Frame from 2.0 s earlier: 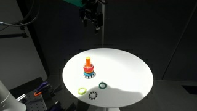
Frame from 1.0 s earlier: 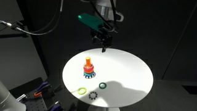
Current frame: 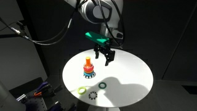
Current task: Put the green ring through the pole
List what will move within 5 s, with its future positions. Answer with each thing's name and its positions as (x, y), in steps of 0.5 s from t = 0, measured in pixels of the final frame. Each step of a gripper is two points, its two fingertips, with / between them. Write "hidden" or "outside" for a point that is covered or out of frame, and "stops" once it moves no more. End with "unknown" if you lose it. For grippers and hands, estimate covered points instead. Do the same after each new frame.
gripper: (106, 66)/(97, 59) (106, 70)/(97, 63) (108, 78)/(99, 72) (107, 83)/(99, 77) (107, 86)/(99, 80) (107, 89)/(99, 83) (109, 88)/(100, 83) (109, 87)/(101, 82) (108, 87)/(100, 82) stops

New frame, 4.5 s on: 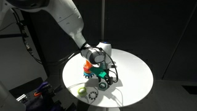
dark green ring: (102, 85) (102, 85) (102, 85) (103, 83) (104, 73) (101, 63) (97, 56) (94, 53) (91, 52) (90, 54) (89, 56)
gripper: (108, 88)/(100, 82) (108, 88)/(100, 82) (106, 88)/(100, 83) (107, 85)/(102, 81) (108, 75)/(103, 72) (105, 64)/(100, 61) (101, 57)/(96, 55) (97, 53)/(92, 51) (94, 54)/(88, 52) (93, 57)/(87, 54) (92, 59)/(87, 56)

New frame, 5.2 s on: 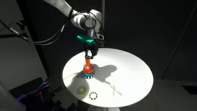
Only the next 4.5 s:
dark green ring: (88, 57) (88, 58) (88, 59) (89, 60) (88, 60) (88, 62) (87, 64) stops
gripper: (92, 59)/(87, 56) (91, 60)/(86, 57) (92, 61)/(86, 59) (94, 61)/(89, 59) (94, 62)/(86, 59) (93, 63)/(86, 59) (92, 62)/(85, 58) (91, 62)/(84, 58) (92, 57)/(84, 53) (91, 50)/(84, 47)

